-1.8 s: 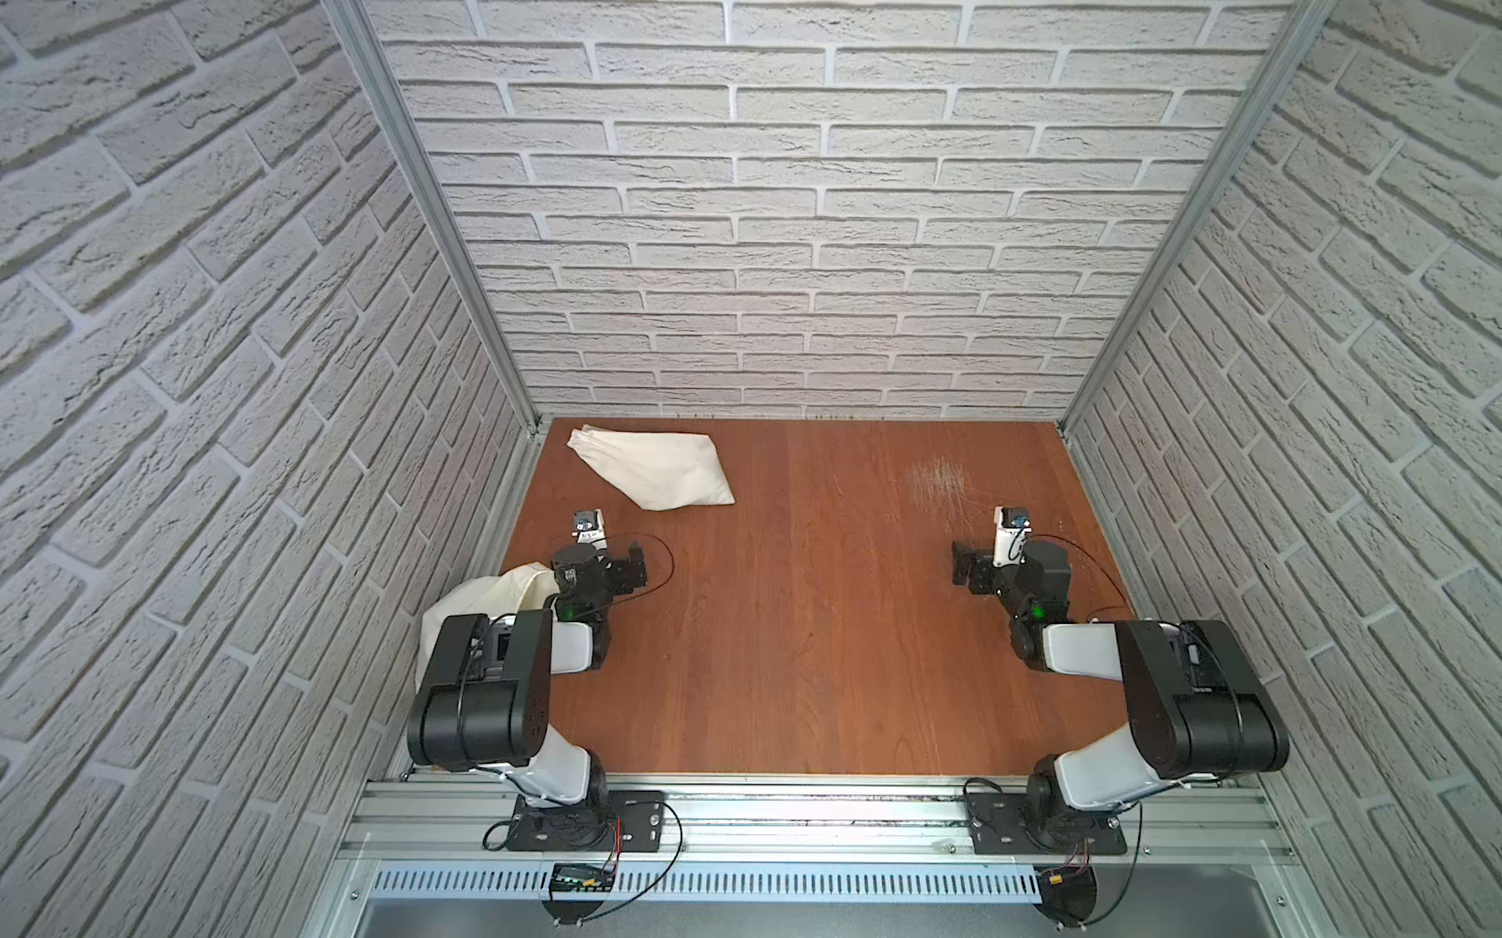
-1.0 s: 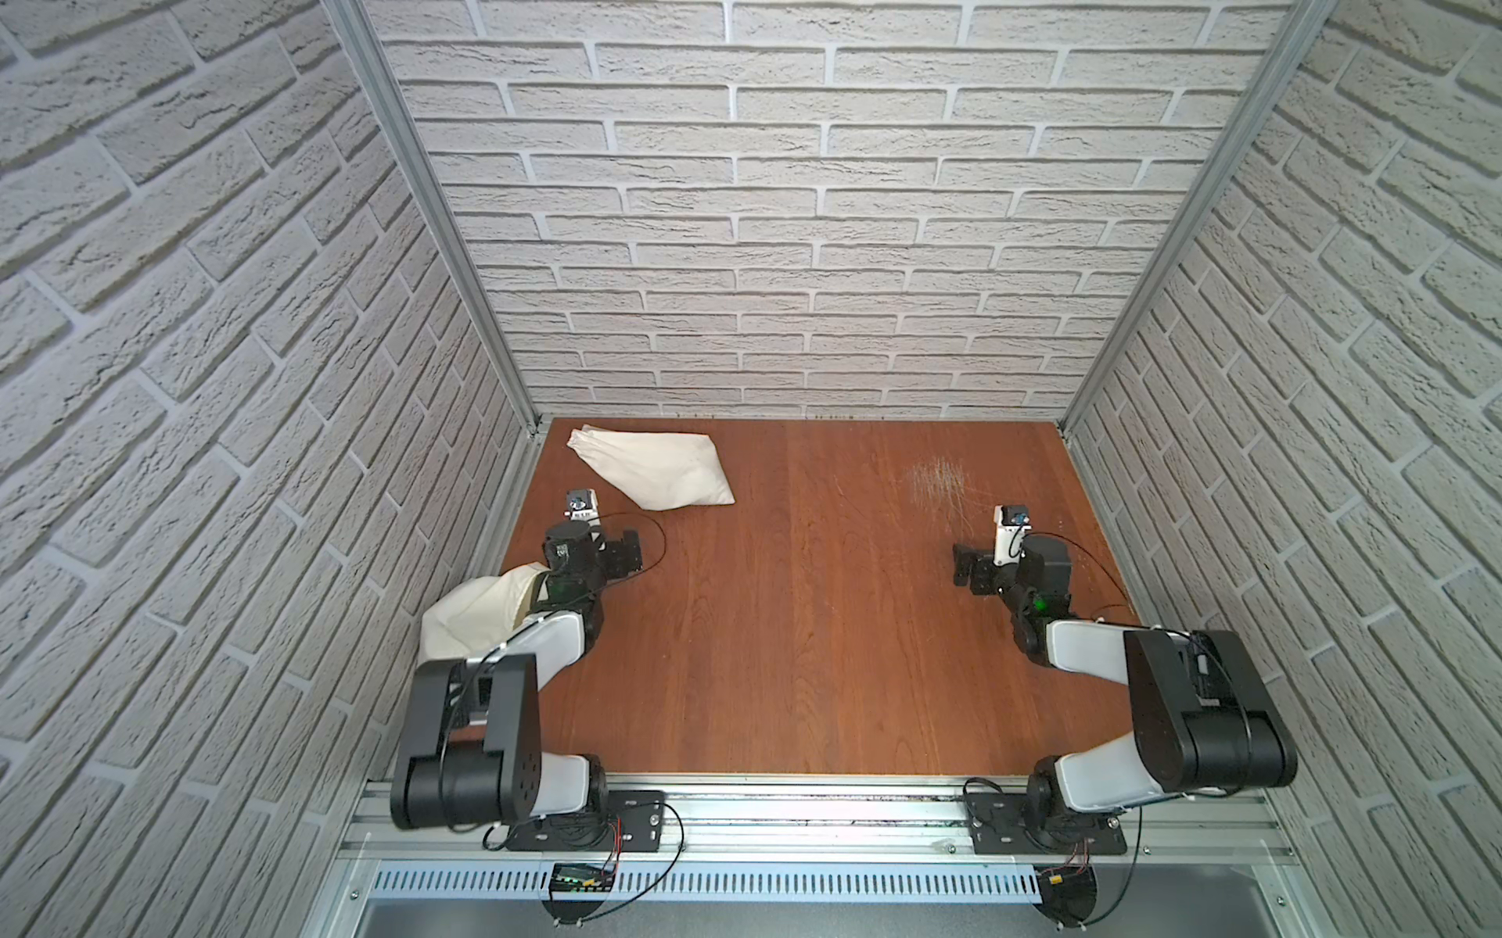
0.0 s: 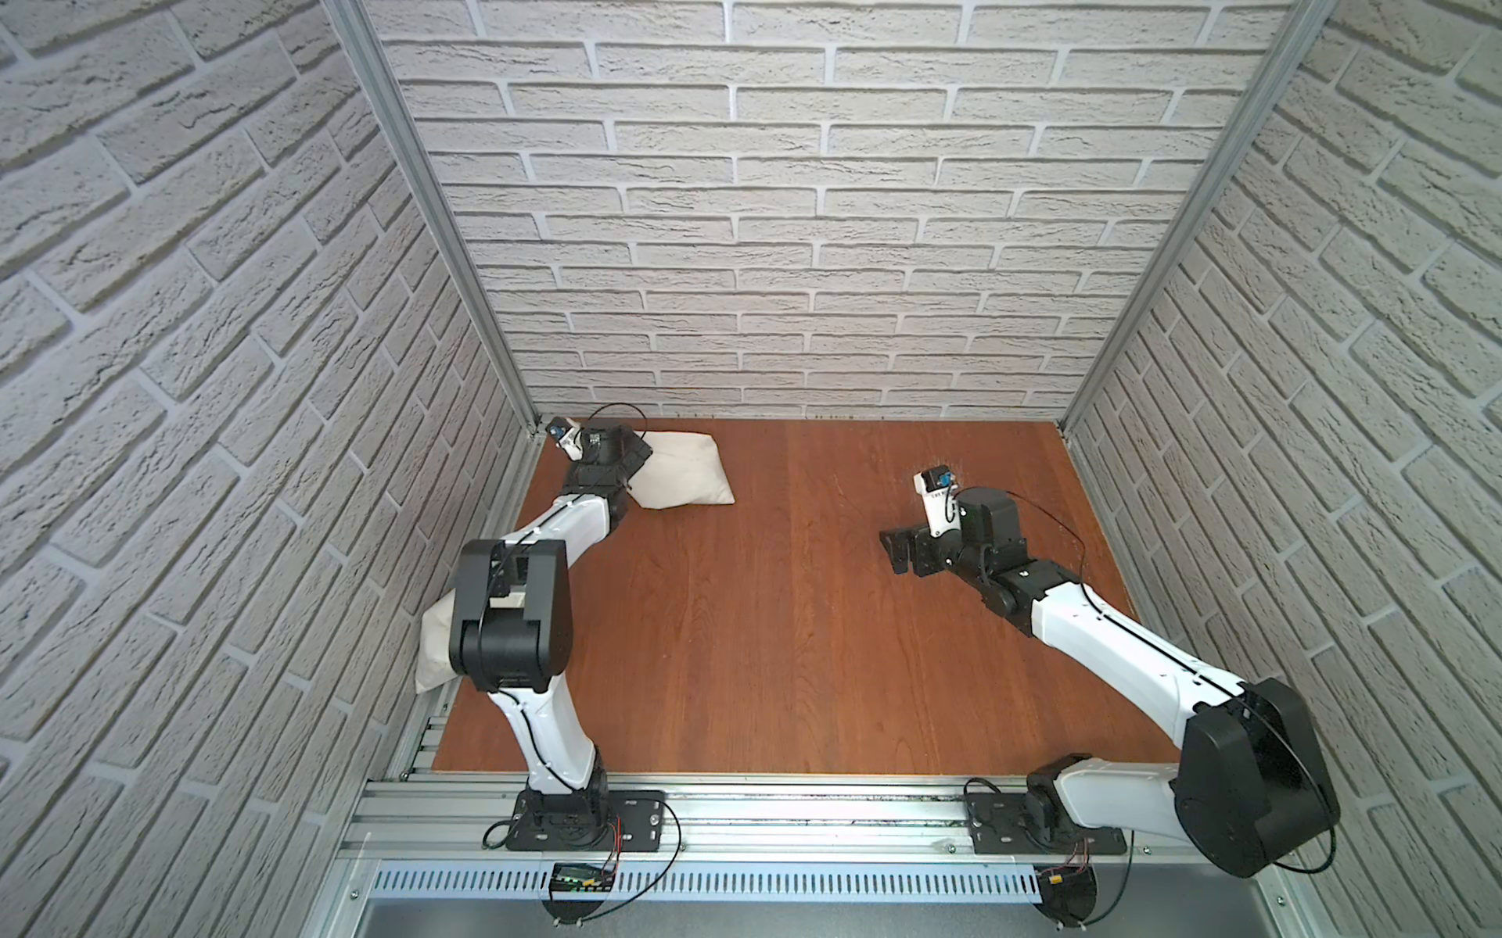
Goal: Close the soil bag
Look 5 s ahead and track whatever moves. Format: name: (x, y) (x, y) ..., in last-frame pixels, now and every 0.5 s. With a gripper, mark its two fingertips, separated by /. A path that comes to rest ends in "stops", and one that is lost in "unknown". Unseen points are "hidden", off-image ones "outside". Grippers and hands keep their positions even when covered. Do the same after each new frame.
small cream drawstring bag: (660, 467) (742, 500) (824, 533) (855, 541) (854, 537) (854, 539) (852, 541) (852, 542) (852, 542) (838, 532) (821, 522)
robot's left gripper: (597, 473)/(631, 437) (681, 398)/(681, 398) (851, 509)/(852, 510) (837, 565)/(837, 566) (841, 558)/(841, 559) (839, 561)/(840, 562) (835, 567)/(835, 568) (835, 563)/(836, 564) (835, 563)/(836, 564) (807, 570)/(810, 574) (832, 511)/(868, 545)
robot's right gripper: (880, 536)/(929, 521) (883, 538)/(931, 523) (907, 531)/(961, 520) (923, 527)/(966, 545) (905, 528)/(928, 557) (900, 513)/(909, 528) (905, 519)/(906, 520) (914, 535)/(929, 547) (906, 541)/(912, 547) (909, 532)/(910, 532) (876, 504)/(877, 504)

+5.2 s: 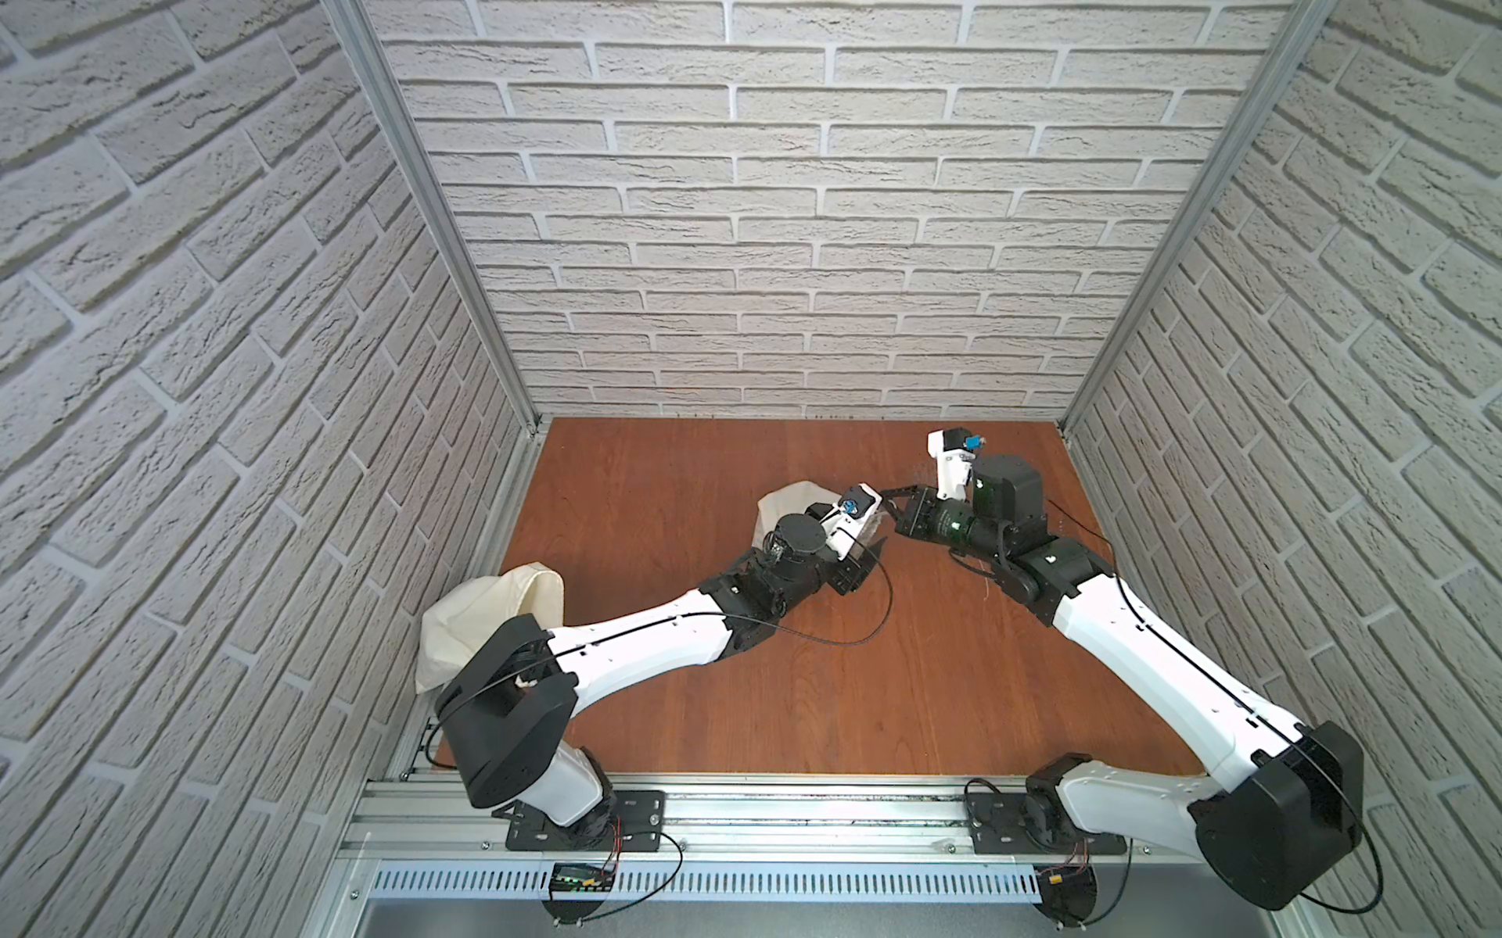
robot's left gripper: (850, 508)/(884, 536) (880, 502)/(890, 509) (820, 533)/(831, 539) (762, 545)/(792, 560) (867, 505)/(905, 549) (884, 534)/(891, 543) (854, 526)/(858, 531) (853, 528)/(859, 534) (782, 543)/(783, 544) (766, 508)/(789, 524) (703, 521)/(758, 540)
robot's right gripper: (879, 498)/(880, 498) (883, 491)/(883, 492) (945, 489)/(945, 489) (952, 476)/(952, 477) (945, 470)/(946, 471) (956, 471)/(957, 471) (969, 495)/(970, 496) (988, 506)/(989, 507) (1032, 499)/(1033, 500) (1041, 507)/(1042, 508) (1038, 570)/(1050, 578)

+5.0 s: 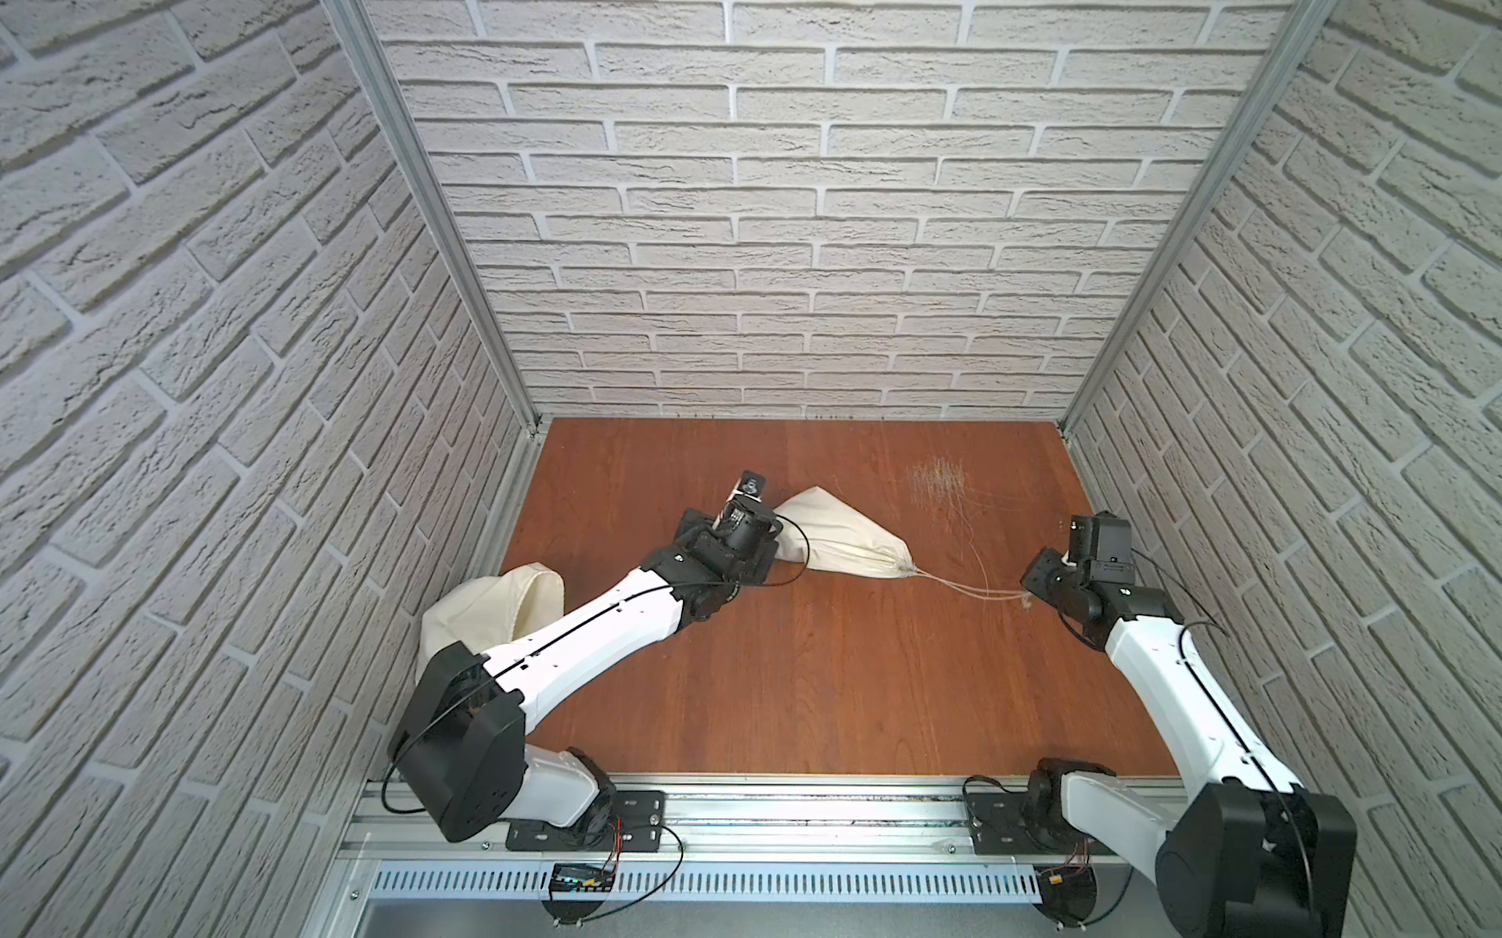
large cream drawstring bag: (488, 624) (490, 624) (498, 625) (512, 626) (638, 591) (702, 572) (709, 569) (711, 567) (711, 567) (711, 567) (740, 549)
robot's left gripper: (703, 521)/(758, 540) (494, 595)/(559, 562) (500, 657)/(542, 618) (578, 602)/(579, 601) (675, 531)/(676, 530) (752, 510)/(753, 510) (764, 513)/(765, 513) (767, 513)/(768, 513) (768, 512)/(768, 512) (769, 513)/(770, 513) (760, 502)/(789, 497)
robot's right gripper: (1038, 570)/(1050, 578) (966, 553)/(1020, 569) (946, 548)/(1000, 560) (944, 545)/(999, 556) (909, 554)/(961, 554) (845, 572)/(884, 559) (799, 547)/(813, 543) (790, 550)/(801, 549) (784, 556)/(795, 558) (791, 555)/(791, 555) (842, 500)/(842, 500)

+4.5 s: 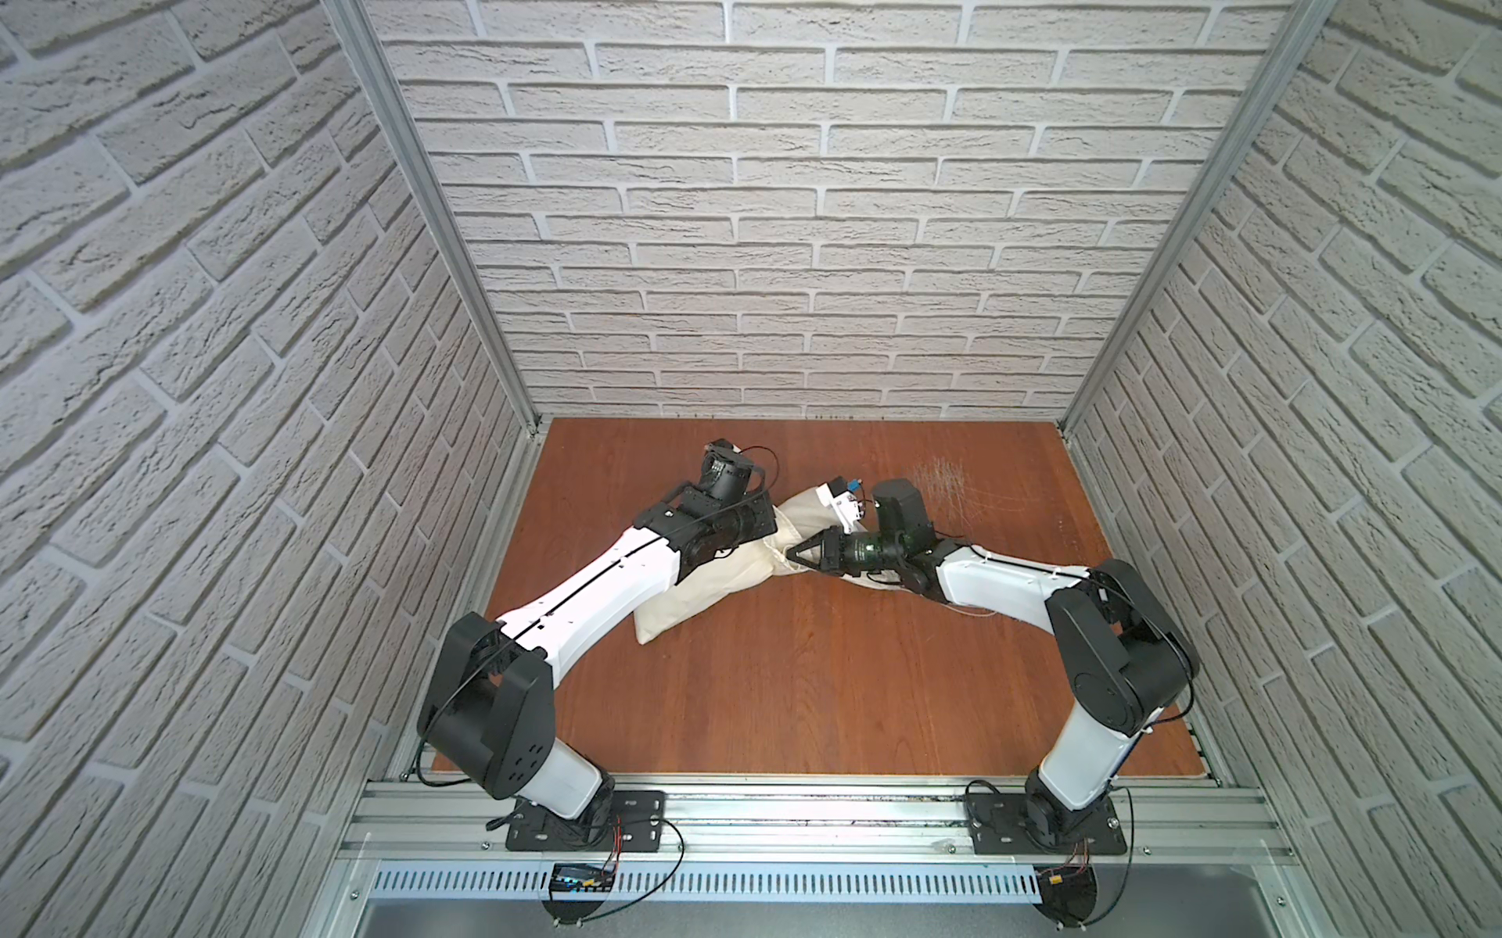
large cream drawstring bag: (711, 567) (740, 549) (770, 530) (770, 530) (774, 533) (766, 543) (765, 550) stops
robot's left gripper: (769, 513)/(770, 513) (760, 502)/(789, 497) (814, 505)/(852, 532) (847, 511)/(859, 524) (847, 495)/(855, 501) (796, 506)/(811, 512) (754, 516)/(806, 541) (838, 478)/(876, 518) (864, 493)/(868, 498) (858, 488)/(864, 493) (810, 500)/(824, 503)
robot's right gripper: (791, 555)/(791, 555) (842, 500)/(842, 500) (852, 506)/(853, 505) (862, 511)/(862, 511) (913, 502)/(914, 501) (946, 503)/(947, 503) (928, 479)/(929, 479) (937, 477)/(938, 477) (946, 483)/(947, 483) (971, 505)/(972, 505) (975, 508)/(976, 508)

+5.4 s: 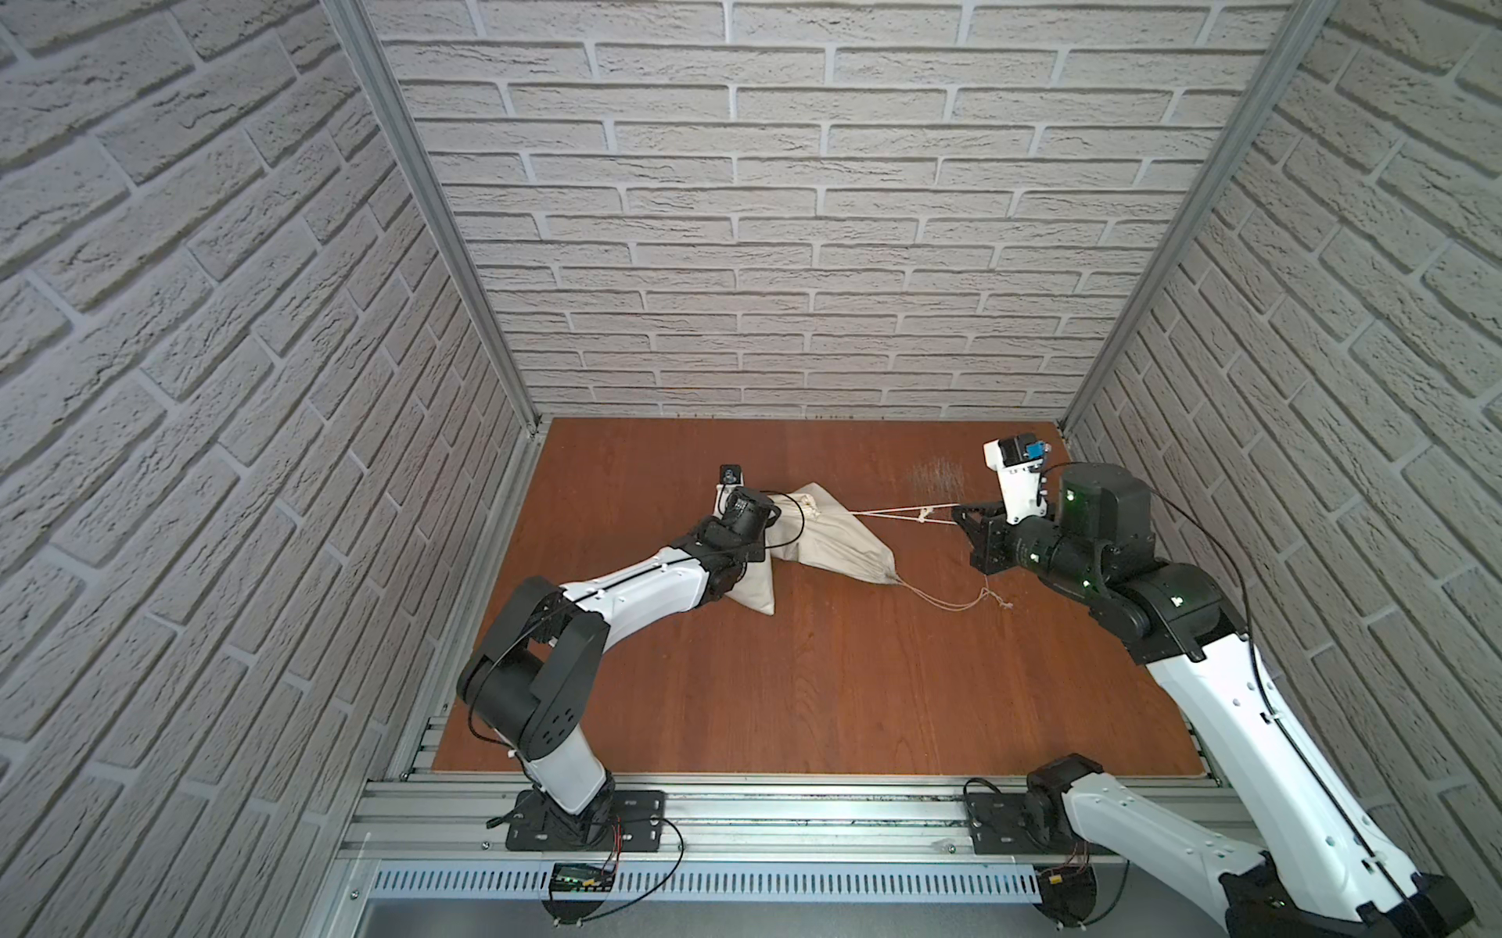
robot's left gripper: (725, 526)/(741, 525) (671, 539)/(725, 541) (748, 494)/(800, 528) (836, 496)/(860, 533) (854, 515)/(856, 518) (826, 500)/(830, 503) (724, 529)/(737, 530) (688, 541)/(720, 542) (706, 521)/(755, 535) (829, 497)/(856, 527) (857, 514)/(859, 519)
robot's right gripper: (958, 510)/(959, 509) (944, 485)/(945, 485) (950, 479)/(951, 479) (958, 481)/(959, 481) (963, 489)/(964, 489) (961, 509)/(962, 509) (959, 519)/(960, 518) (954, 510)/(955, 510) (953, 501)/(954, 501) stops

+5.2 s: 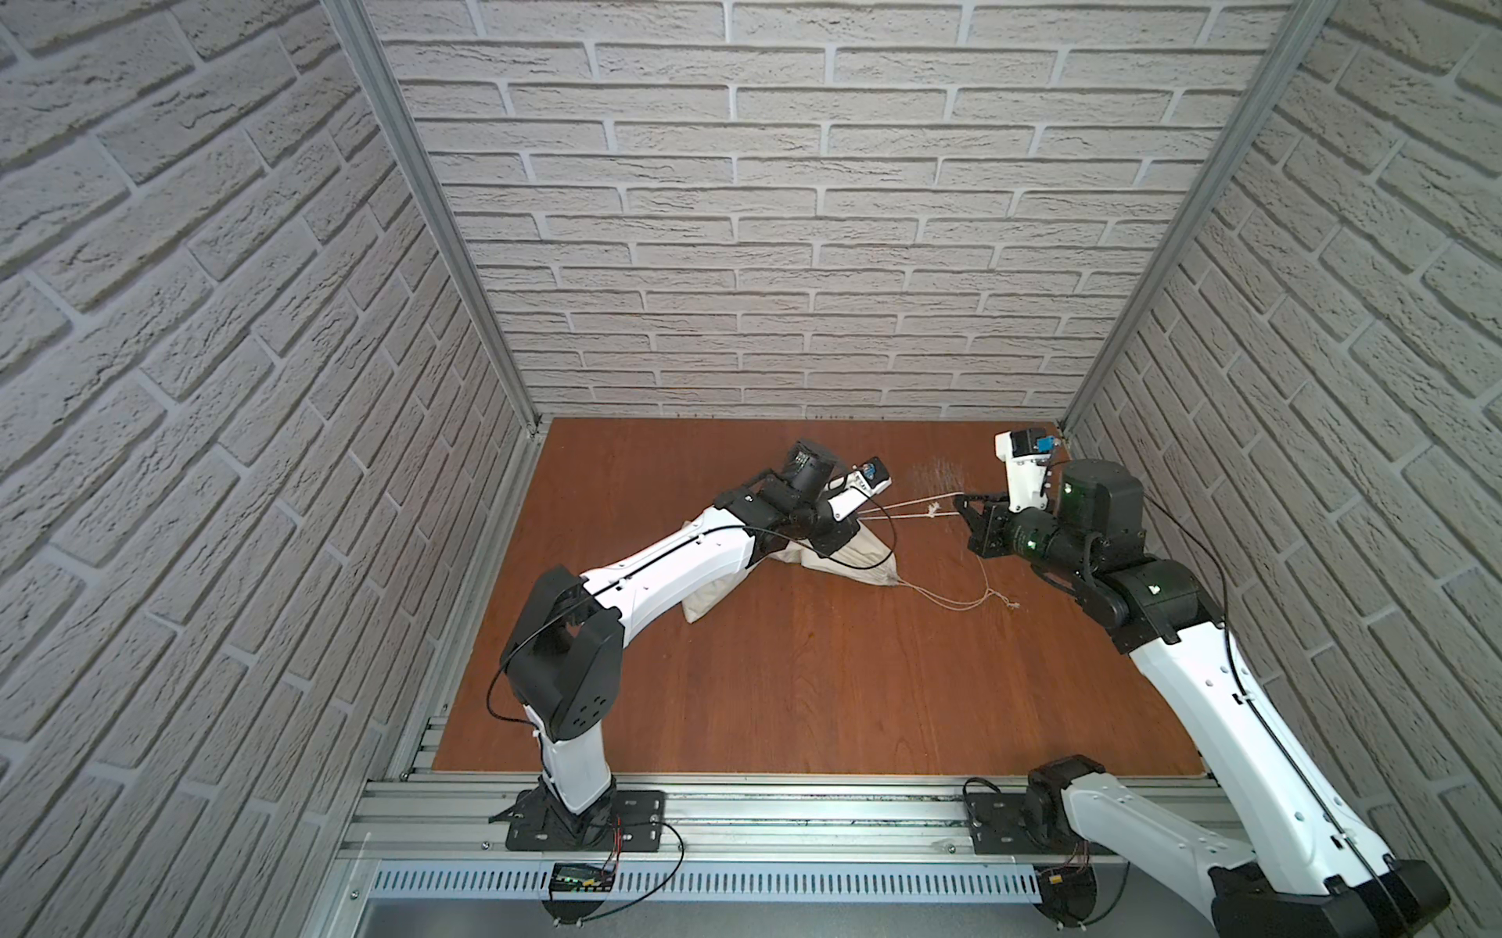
robot's left gripper: (854, 513)/(856, 515) (839, 507)/(842, 510) (763, 528)/(771, 531) (752, 524)/(788, 543) (822, 502)/(853, 538) (841, 510)/(850, 522) (836, 503)/(836, 504) (803, 512)/(815, 516) (686, 542)/(728, 550) (767, 511)/(816, 546) (854, 506)/(877, 535)
robot's right gripper: (957, 499)/(958, 499) (956, 509)/(957, 509) (928, 508)/(929, 508) (933, 488)/(933, 488) (939, 487)/(940, 487) (945, 491)/(946, 491) (954, 509)/(955, 509) (964, 516)/(965, 516) (960, 513)/(961, 513) (957, 495)/(958, 495) (969, 500)/(970, 500)

